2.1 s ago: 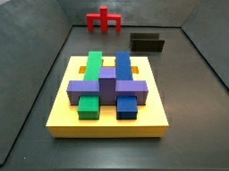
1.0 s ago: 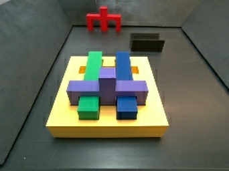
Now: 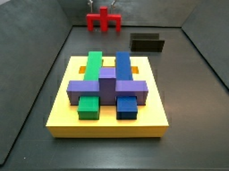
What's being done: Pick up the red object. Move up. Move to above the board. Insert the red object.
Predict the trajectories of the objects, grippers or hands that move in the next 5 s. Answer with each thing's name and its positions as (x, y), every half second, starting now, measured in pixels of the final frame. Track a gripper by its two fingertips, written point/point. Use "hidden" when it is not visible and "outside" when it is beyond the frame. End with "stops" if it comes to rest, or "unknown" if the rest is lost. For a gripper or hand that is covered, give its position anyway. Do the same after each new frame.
robot gripper: (92, 13)/(111, 13) (91, 13)/(111, 14) (91, 14)/(111, 15) (94, 14)/(109, 14) (97, 13)/(106, 13) (97, 13)/(106, 13) (96, 12)/(105, 13) (96, 12)/(105, 13) outside outside outside

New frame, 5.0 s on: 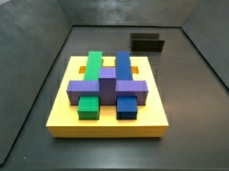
red three-pronged block: hidden hidden hidden hidden (112, 1) (111, 3) (111, 10) (112, 31) (112, 36) (112, 40) (111, 42)
robot gripper: outside outside outside outside outside outside outside (103, 22)/(122, 23) (103, 27)/(121, 28) (103, 32)/(121, 33) (102, 35)/(120, 36)

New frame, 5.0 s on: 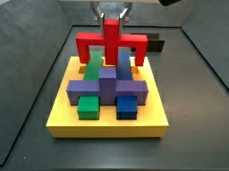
red three-pronged block: (111, 42) (109, 42) (108, 46) (107, 48) (106, 51) (108, 53) (109, 53) (108, 53) (107, 53) (107, 52) (110, 52)
robot gripper: (102, 35)/(120, 36) (100, 35)/(118, 36) (99, 39)/(116, 39) (98, 42)/(115, 42) (98, 44)/(115, 45) (99, 47)/(116, 48) (101, 47)/(117, 47) (100, 47)/(116, 47) (99, 46)/(115, 47) (99, 46)/(116, 47) (101, 46)/(118, 47)

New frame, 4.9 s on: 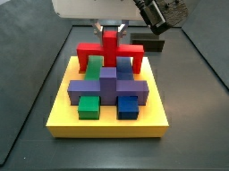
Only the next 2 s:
red three-pronged block: (110, 52) (108, 53) (107, 54) (107, 55) (107, 56)
robot gripper: (102, 46)/(118, 46) (99, 47)/(116, 47) (99, 48)/(115, 48) (99, 49)/(115, 49) (98, 49)/(115, 50)

